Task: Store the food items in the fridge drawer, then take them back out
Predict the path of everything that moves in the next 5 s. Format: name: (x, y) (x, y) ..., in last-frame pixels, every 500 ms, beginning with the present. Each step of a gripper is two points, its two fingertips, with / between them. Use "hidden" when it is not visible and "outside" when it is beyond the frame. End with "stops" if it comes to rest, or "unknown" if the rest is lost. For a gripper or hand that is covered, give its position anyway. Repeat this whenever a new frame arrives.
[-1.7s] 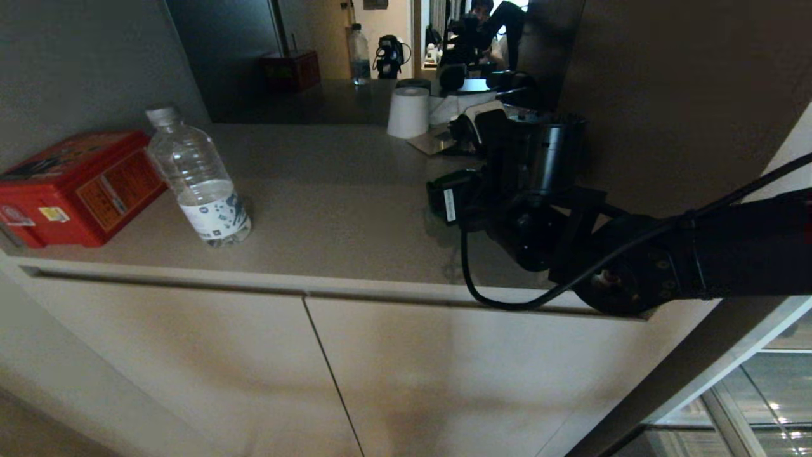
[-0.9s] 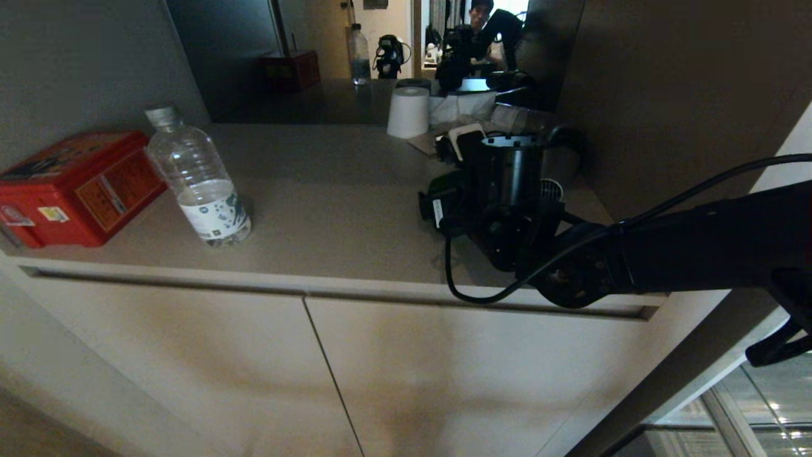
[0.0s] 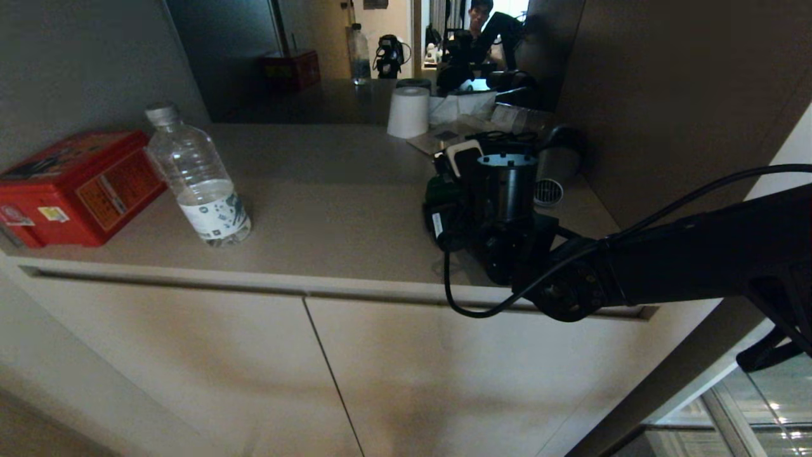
green bell pepper: (454, 196) (465, 196) (495, 199) (490, 216) (500, 232) (558, 263) (634, 319) (689, 362) (698, 357) (707, 353) (665, 304)
clear plastic fridge drawer: (784, 421) (784, 421) (784, 421) (784, 421) hidden hidden hidden (723, 401) (645, 363) (567, 325) (562, 322)
robot's right gripper: (426, 198)/(476, 186) (438, 196)/(487, 183) (466, 207)/(522, 191) (457, 214)/(515, 196) (460, 244)/(517, 226) (513, 265)/(574, 244) (596, 333)/(660, 306) (643, 379)/(707, 348) (658, 389)/(722, 358) (654, 362)/(721, 339) (621, 311)/(679, 305)

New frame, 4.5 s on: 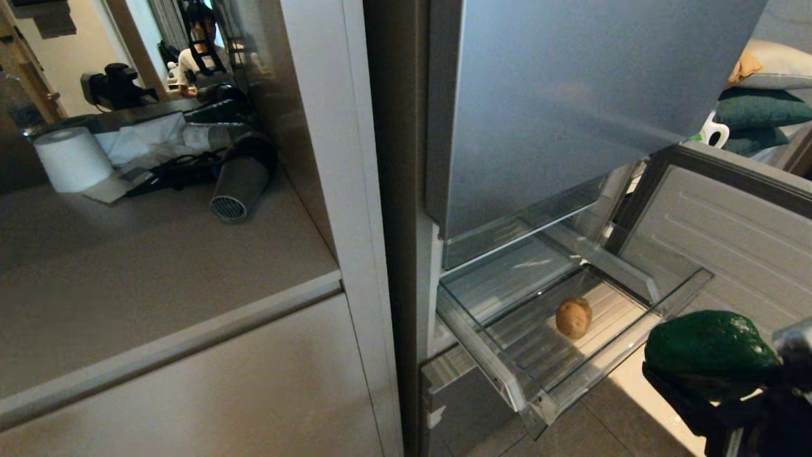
green bell pepper: (708, 353) (661, 304) (610, 292) (582, 278) (571, 279) (563, 280) (549, 290) (545, 300) stops
robot's right gripper: (655, 356)/(723, 334) (617, 312)/(674, 306) (577, 291)/(622, 288) (554, 281)/(594, 279) (545, 281)/(583, 279) (536, 280)/(581, 276) (533, 281)/(581, 275) (536, 279)/(587, 273) (569, 275)/(609, 269) (653, 317)/(654, 317) (696, 392)/(698, 392)

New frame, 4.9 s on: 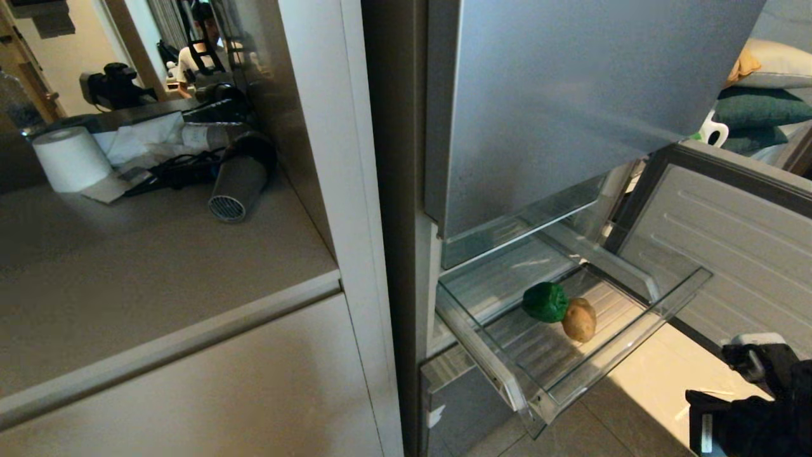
green bell pepper: (546, 302) (546, 302) (542, 299) (527, 287) (501, 265) (481, 250) (472, 242) stops
brown potato: (580, 320) (580, 320) (576, 317) (560, 303) (532, 279) (511, 264) (502, 258) stops
clear plastic fridge drawer: (562, 322) (562, 322) (559, 319) (547, 306) (527, 284) (515, 270) (509, 264) stops
robot's right gripper: (695, 386)/(696, 386) (683, 401)/(685, 402) (627, 362)/(629, 362) (592, 331)/(594, 331) (566, 300)/(567, 300) (541, 283)/(542, 282) (533, 269)/(534, 269) (534, 272)/(535, 272) (576, 310)/(577, 310) (683, 302)/(684, 302) outside

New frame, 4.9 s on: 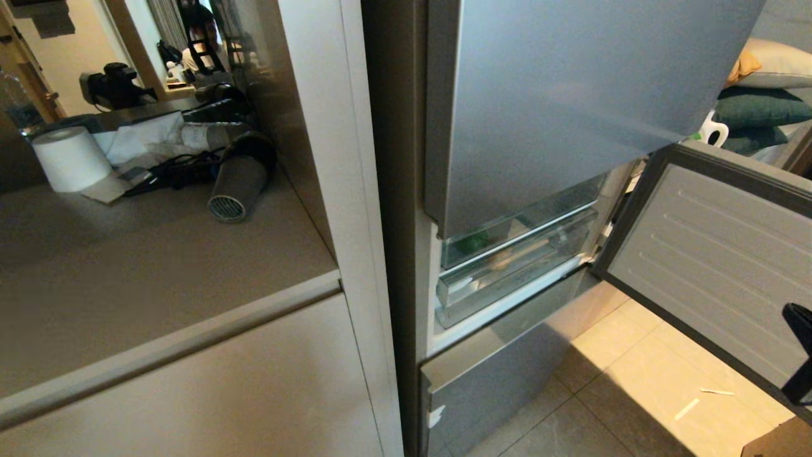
green bell pepper: (469, 241) (469, 241) (469, 241) (469, 241) (469, 241) (469, 241) (469, 241) (469, 241) (461, 241) (426, 240) (405, 240)
brown potato: (500, 256) (500, 256) (500, 256) (500, 256) (500, 256) (500, 256) (500, 256) (500, 256) (491, 258) (457, 258) (434, 259)
clear plastic fridge drawer: (507, 263) (507, 263) (507, 263) (507, 263) (507, 263) (507, 263) (507, 263) (507, 263) (496, 264) (457, 264) (433, 265)
robot's right gripper: (808, 303)/(811, 303) outside outside outside stops

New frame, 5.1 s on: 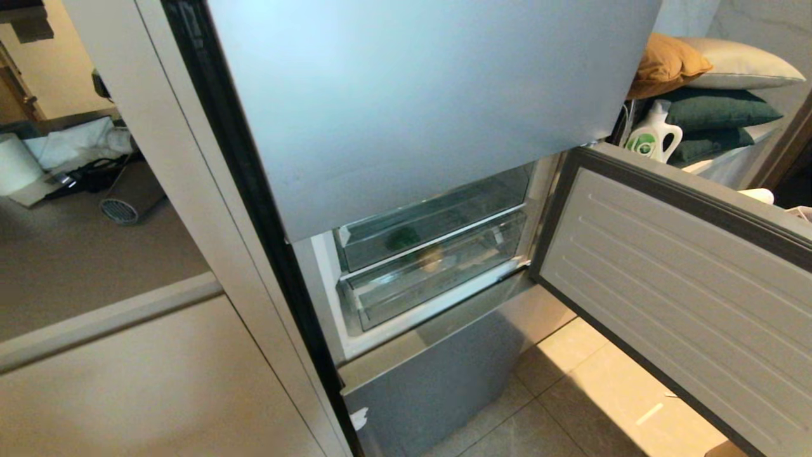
green bell pepper: (402, 240) (402, 240) (403, 246) (404, 264) (405, 282) (406, 289) stops
brown potato: (431, 259) (431, 259) (431, 265) (430, 280) (429, 296) stops
clear plastic fridge drawer: (430, 265) (430, 265) (429, 271) (428, 287) (428, 303) stops

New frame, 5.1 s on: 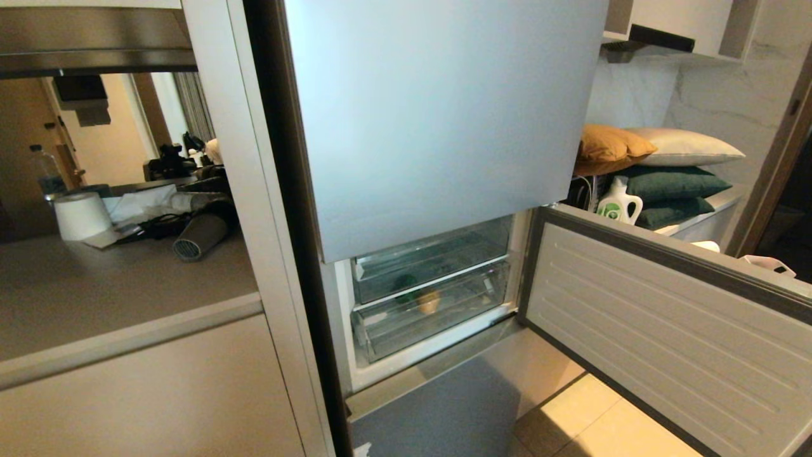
green bell pepper: (406, 289) (406, 289) (376, 292) (348, 294) (336, 296) stops
brown potato: (429, 302) (429, 302) (399, 304) (372, 305) (360, 306) stops
clear plastic fridge drawer: (428, 308) (428, 308) (396, 310) (368, 312) (357, 314) stops
robot's right gripper: outside outside outside outside outside outside outside outside outside (811, 289)/(811, 290) (777, 295)/(777, 296)

